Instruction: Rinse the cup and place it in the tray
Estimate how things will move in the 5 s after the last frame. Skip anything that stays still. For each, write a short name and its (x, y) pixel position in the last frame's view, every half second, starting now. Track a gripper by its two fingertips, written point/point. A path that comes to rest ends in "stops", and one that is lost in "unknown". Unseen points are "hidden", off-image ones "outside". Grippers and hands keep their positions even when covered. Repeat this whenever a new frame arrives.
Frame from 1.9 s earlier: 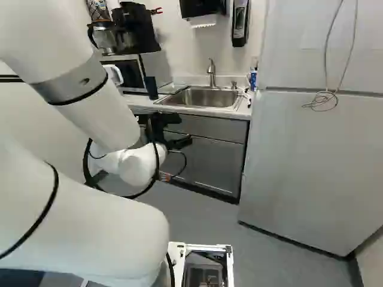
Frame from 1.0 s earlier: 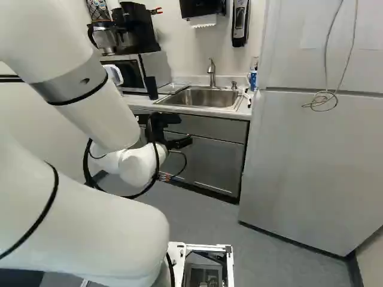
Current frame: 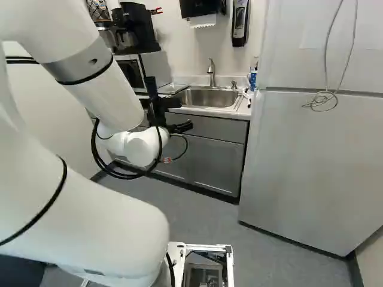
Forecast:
black robot gripper: (163, 118)/(191, 121) (164, 112)/(192, 114) (165, 105)/(193, 107) (167, 99)/(195, 100) (168, 94)/(196, 96) (169, 90)/(197, 91) (170, 85)/(198, 86) (170, 81)/(198, 82) (170, 76)/(198, 77) (170, 71)/(198, 72) (171, 66)/(199, 67)

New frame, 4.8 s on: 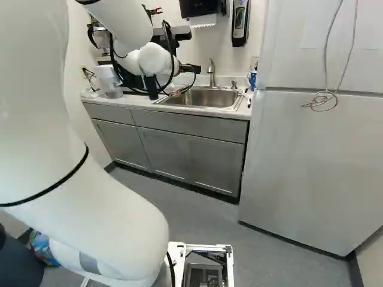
dark blue cup: (151, 88) (151, 88) (151, 88) (151, 88) (151, 88) (150, 89) (148, 90) (145, 92) (142, 94) (138, 95) (135, 97)
black robot gripper: (171, 68)/(199, 69) (172, 62)/(201, 63) (174, 57)/(202, 57) (175, 53)/(203, 54) stops

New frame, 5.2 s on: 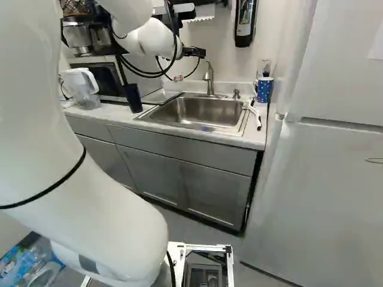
black robot gripper: (175, 53)/(203, 53) (175, 53)/(203, 53) (175, 53)/(203, 54) (175, 57)/(203, 57) (175, 65)/(203, 63) (176, 68)/(205, 66) (177, 68)/(206, 66) (180, 68)/(206, 66) (182, 67)/(207, 67) (184, 65)/(209, 64) (184, 58)/(209, 58)

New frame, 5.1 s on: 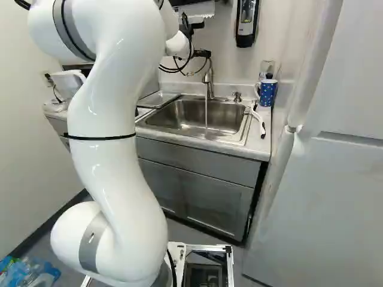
black robot gripper: (184, 56)/(209, 57) (177, 58)/(204, 58) (170, 59)/(198, 59) (167, 65)/(195, 65) (164, 72)/(192, 72) (163, 80)/(192, 79) (169, 89)/(198, 88) (178, 95)/(206, 95) (185, 95)/(213, 96) (186, 95)/(214, 96) (181, 96)/(210, 97)

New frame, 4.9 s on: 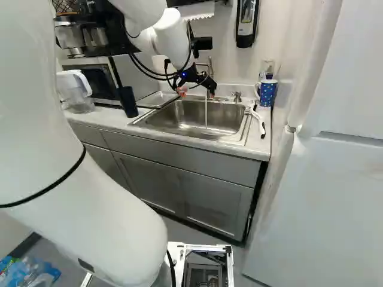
black robot gripper: (183, 96)/(212, 97) (173, 97)/(202, 97) (163, 98)/(192, 97) (152, 98)/(181, 98) (140, 100)/(171, 98) (129, 101)/(161, 98) (119, 102)/(151, 98) (115, 103)/(147, 98) (111, 103)/(142, 98) stops

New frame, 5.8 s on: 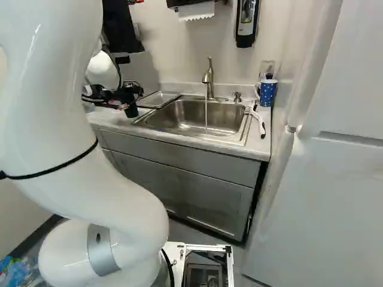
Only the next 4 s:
dark blue cup: (128, 102) (128, 102) (128, 102) (128, 102) (128, 102) (127, 102) (128, 98) (130, 91) (132, 84)
black robot gripper: (111, 102)/(140, 97) (113, 101)/(140, 97) (113, 101)/(140, 98) (114, 100)/(141, 99) (115, 100)/(140, 99) (118, 101)/(136, 100) (121, 97)/(135, 96) (123, 90)/(138, 89) (125, 83)/(140, 82)

